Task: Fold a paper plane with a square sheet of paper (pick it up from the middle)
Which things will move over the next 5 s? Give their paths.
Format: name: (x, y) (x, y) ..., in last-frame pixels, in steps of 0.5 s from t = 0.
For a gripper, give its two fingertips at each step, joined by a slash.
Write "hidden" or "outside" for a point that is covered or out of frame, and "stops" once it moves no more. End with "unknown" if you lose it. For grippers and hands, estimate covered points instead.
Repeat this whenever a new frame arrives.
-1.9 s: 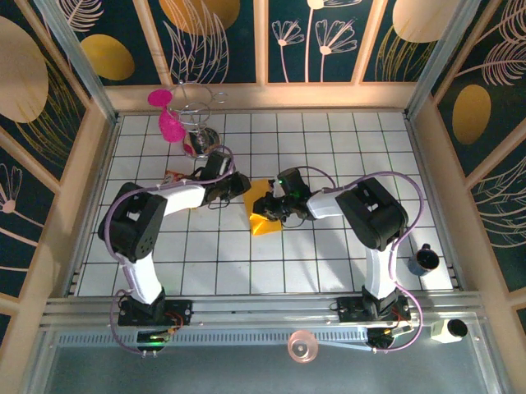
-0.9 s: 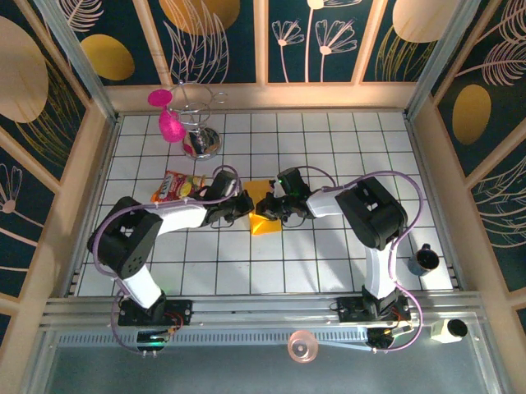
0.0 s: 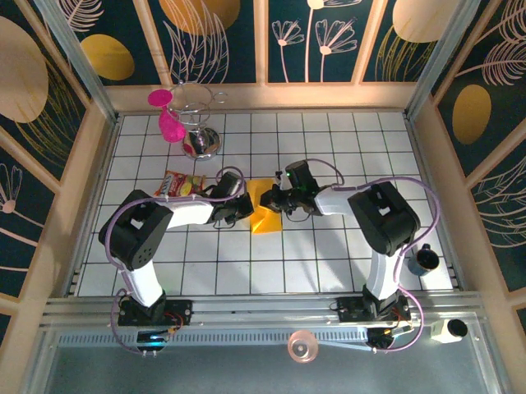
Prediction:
robot's left gripper: (249, 210)/(249, 210) (250, 208)/(250, 208) (257, 208)/(257, 208) (260, 221)/(260, 221) (257, 222)/(257, 222) (257, 223)/(257, 223) (257, 223)/(257, 223) (257, 223)/(257, 223) (257, 223)/(257, 223) (257, 223)/(257, 223) (246, 234)/(246, 234)
robot's right gripper: (259, 204)/(259, 204) (263, 209)/(263, 209) (263, 209)/(263, 209) (263, 209)/(263, 209) (263, 209)/(263, 209) (263, 208)/(263, 208) (262, 210)/(262, 210) (271, 204)/(271, 204) (276, 189)/(276, 189) (264, 211)/(264, 211) (265, 210)/(265, 210)

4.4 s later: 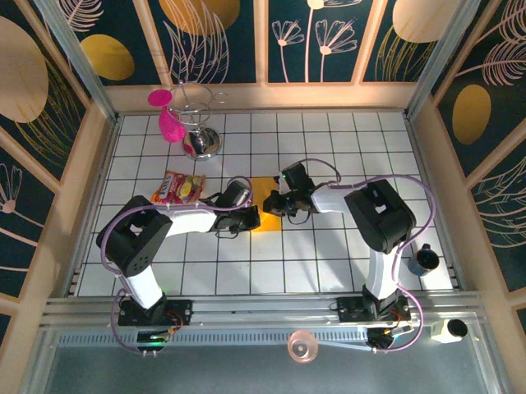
orange paper sheet: (265, 204) (265, 204) (266, 202) (266, 201) (266, 201) (266, 202) (266, 202) (266, 202) (265, 202) (265, 202) (262, 191)
robot's left gripper: (257, 223)/(257, 223) (250, 231)/(250, 231) (254, 216)/(254, 216) (256, 221)/(256, 221) (256, 222)/(256, 222) (256, 221)/(256, 221) (258, 203)/(260, 203) (252, 206)/(255, 204) (252, 206)/(255, 204) (251, 206)/(255, 204) (239, 199)/(249, 190)
robot's right gripper: (263, 210)/(263, 210) (264, 211)/(265, 211) (265, 207)/(265, 207) (264, 207)/(264, 207) (261, 212)/(261, 212) (283, 194)/(283, 194) (277, 200)/(282, 204) (271, 204)/(277, 210) (268, 203)/(273, 208) (266, 201)/(268, 202) (267, 186)/(268, 186)

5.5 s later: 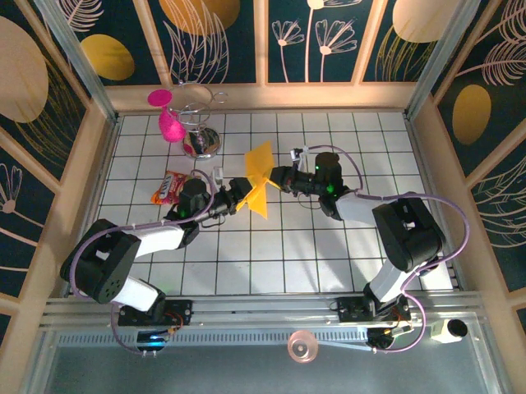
orange paper sheet: (258, 178) (253, 173) (248, 167) (222, 157) (235, 176) (249, 189) (248, 189) (249, 189) (254, 193) (261, 198) (261, 198)
robot's left gripper: (247, 195)/(254, 184) (252, 185)/(254, 182) (251, 182)/(251, 182) (224, 166)/(224, 166) (234, 183)/(235, 184) (252, 197)/(261, 199) (234, 187)/(252, 184) (203, 201)/(226, 189) (206, 198)/(228, 185) (227, 201)/(242, 191) (235, 215)/(245, 207)
robot's right gripper: (264, 175)/(264, 175) (265, 175)/(265, 175) (277, 172)/(282, 177) (308, 167)/(317, 173) (329, 171)/(337, 178) (332, 176)/(340, 183) (290, 186)/(296, 189) (245, 195)/(248, 196) (251, 206)/(254, 207) (259, 198)/(263, 199) (262, 200)/(265, 202)

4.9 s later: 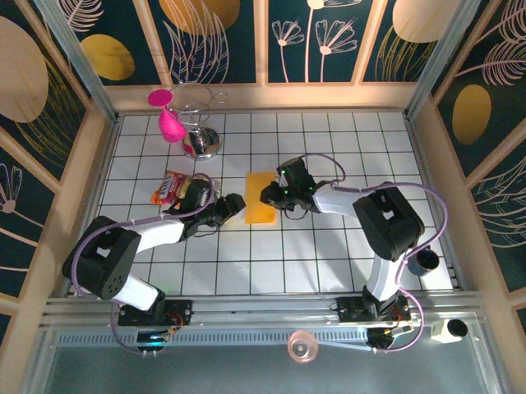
robot's left gripper: (233, 213)/(244, 204) (241, 220)/(248, 215) (247, 220)/(252, 216) (249, 209)/(254, 205) (250, 201)/(253, 198) stops
robot's right gripper: (261, 199)/(264, 200) (265, 205)/(268, 206) (265, 205)/(268, 206) (265, 204)/(268, 206) (265, 204)/(268, 206) (266, 201)/(272, 203) (263, 204)/(277, 197) (252, 220)/(263, 208) (256, 215)/(265, 206) stops

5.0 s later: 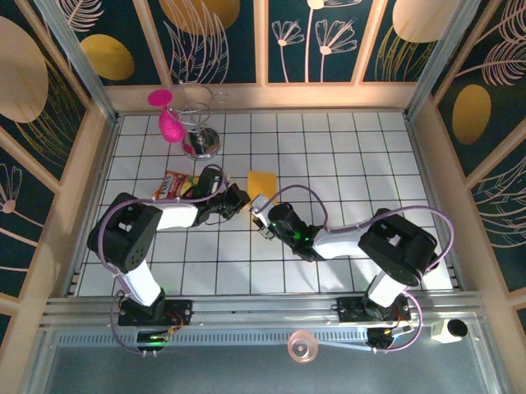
orange paper sheet: (263, 198) (263, 198) (256, 203) (256, 204) (256, 206) (257, 207) (258, 207) (258, 207) stops
robot's left gripper: (249, 200)/(249, 200) (249, 200)/(249, 200) (236, 190)/(240, 186) (248, 191)/(251, 189) (249, 195)/(251, 194) (249, 195)/(251, 194) (249, 195)/(251, 195) (249, 195)/(251, 194) (246, 188)/(251, 186) (246, 206)/(248, 205) (254, 209)/(255, 208)
robot's right gripper: (257, 214)/(262, 208) (258, 213)/(259, 212) (255, 225)/(255, 225) (256, 224)/(256, 224) (257, 220)/(257, 220) (263, 217)/(264, 217) (264, 215)/(265, 215) stops

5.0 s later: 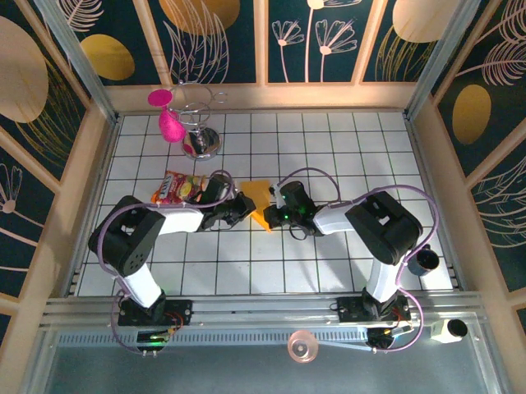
robot's right gripper: (265, 213)/(265, 213) (264, 213)/(265, 213) (264, 212)/(264, 212) (264, 212)/(264, 212) (268, 204)/(276, 203) (259, 213)/(261, 213) (258, 220)/(259, 220) (260, 221)/(261, 221) (261, 221)/(262, 221) (261, 221)/(262, 221) (269, 229)/(270, 229)

